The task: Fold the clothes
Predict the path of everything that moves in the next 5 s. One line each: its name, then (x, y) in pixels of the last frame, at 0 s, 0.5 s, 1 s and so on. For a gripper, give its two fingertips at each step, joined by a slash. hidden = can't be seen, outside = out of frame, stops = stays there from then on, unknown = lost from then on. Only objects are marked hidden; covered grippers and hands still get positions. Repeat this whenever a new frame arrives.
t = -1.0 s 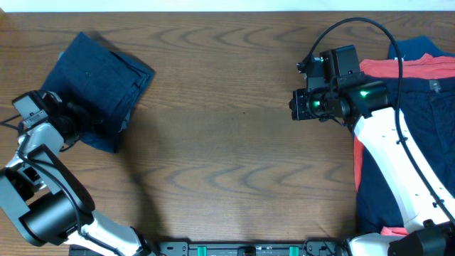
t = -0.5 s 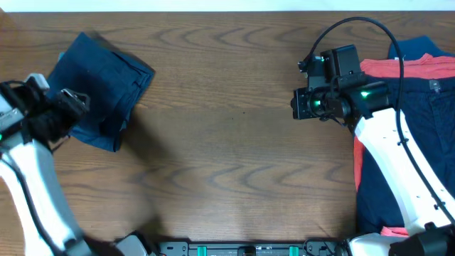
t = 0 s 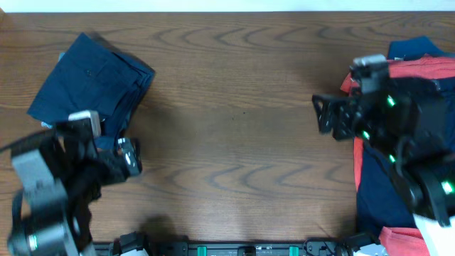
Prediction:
robot's left gripper: (95, 141)/(136, 135) (80, 147)/(126, 141) (80, 147)/(126, 141) (80, 147)/(126, 141) (80, 147)/(126, 141) (80, 147)/(126, 141) (82, 147)/(127, 141) (93, 138)/(139, 138) (111, 144)/(152, 145) (118, 142)/(156, 142) (118, 142)/(156, 142)
robot's right gripper: (313, 99)/(351, 92) (315, 117)/(358, 109) (333, 102)/(380, 98) (336, 138)/(376, 138) (329, 145)/(368, 143) stops

